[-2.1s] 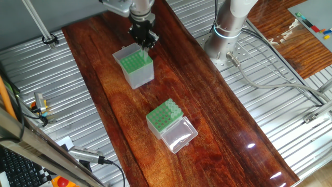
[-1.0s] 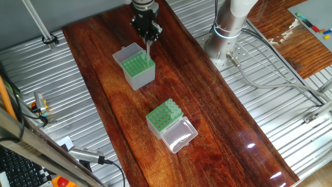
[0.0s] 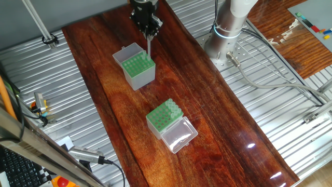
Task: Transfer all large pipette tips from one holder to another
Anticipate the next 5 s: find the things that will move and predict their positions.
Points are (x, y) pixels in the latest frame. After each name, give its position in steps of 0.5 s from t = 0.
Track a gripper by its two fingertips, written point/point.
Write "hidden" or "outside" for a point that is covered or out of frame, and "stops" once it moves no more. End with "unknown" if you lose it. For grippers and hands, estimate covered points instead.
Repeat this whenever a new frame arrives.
clear large pipette tip: (149, 46) (151, 52) (152, 58) (158, 70) (161, 76) (165, 85) (169, 88) (171, 94) (172, 97) (172, 101) (172, 104)
gripper: (150, 38)/(148, 37) (149, 38)/(147, 37) (150, 40)/(148, 39) (159, 60)/(157, 59) (161, 64)/(159, 63) (166, 72)/(164, 70) (171, 79)/(168, 78) (171, 81)/(169, 80) (177, 95)/(174, 94) stops

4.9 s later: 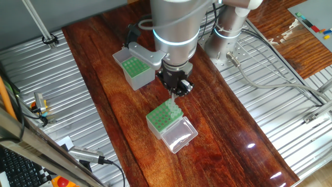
clear large pipette tip: (172, 103) (171, 104) (169, 107) (169, 108) (169, 109) (169, 109) stops
gripper: (175, 94)/(173, 92) (174, 95)/(172, 94) (173, 98)/(170, 96) (172, 103)/(170, 102) (175, 104)/(166, 99) (176, 88)/(164, 82) (176, 85)/(164, 79) (177, 84)/(165, 78) (177, 84)/(164, 78) (177, 84)/(164, 78) (179, 82)/(173, 79)

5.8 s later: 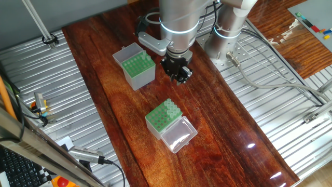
gripper: (178, 83)/(173, 79) (178, 83)/(172, 80) (178, 83)/(172, 80) (187, 88)/(183, 85) (187, 86)/(183, 83) (187, 87)/(183, 85) (187, 87)/(183, 85) (189, 89)/(181, 83) (177, 73)/(170, 69) (172, 71)/(167, 67) (166, 64)/(160, 60)

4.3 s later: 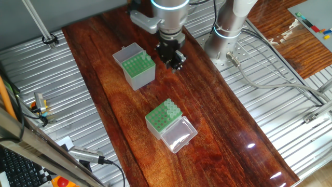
gripper: (173, 70)/(169, 68) (174, 70)/(166, 65) (159, 57)/(156, 54) (161, 56)/(155, 52) (154, 51)/(148, 47) (149, 49)/(144, 46) (149, 48)/(141, 44) (144, 44)/(136, 40) (143, 44)/(136, 40) (148, 48)/(142, 44) (148, 49)/(142, 45)

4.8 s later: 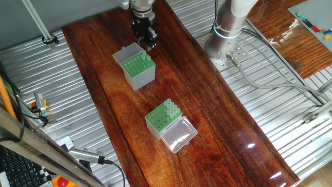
clear large pipette tip: (145, 61) (145, 61) (145, 61) (145, 61) (145, 59) (146, 55) (146, 52) (146, 46) (145, 39) (144, 36) (143, 35)
gripper: (149, 49)/(142, 45) (148, 48)/(143, 45) (146, 52)/(142, 50) (148, 54)/(142, 49) (146, 52)/(143, 51) (145, 49)/(143, 48) (145, 43)/(144, 42) (148, 36)/(146, 35) (146, 30)/(145, 29) (142, 25)/(141, 24) (143, 25)/(141, 24)

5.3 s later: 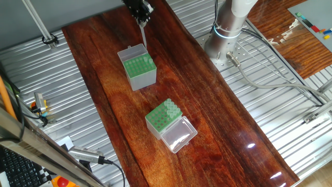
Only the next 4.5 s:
clear large pipette tip: (143, 35) (151, 46) (153, 52) (157, 59) (164, 72) (163, 74) (161, 82) (161, 90) (162, 96) (164, 100)
gripper: (143, 25)/(141, 24) (152, 38)/(150, 37) (153, 41)/(152, 40) (157, 51)/(156, 50) (164, 64)/(162, 62) (164, 63)/(162, 62) (162, 75)/(160, 74) (163, 82)/(161, 81) (164, 88)/(162, 86) (165, 91)/(163, 89)

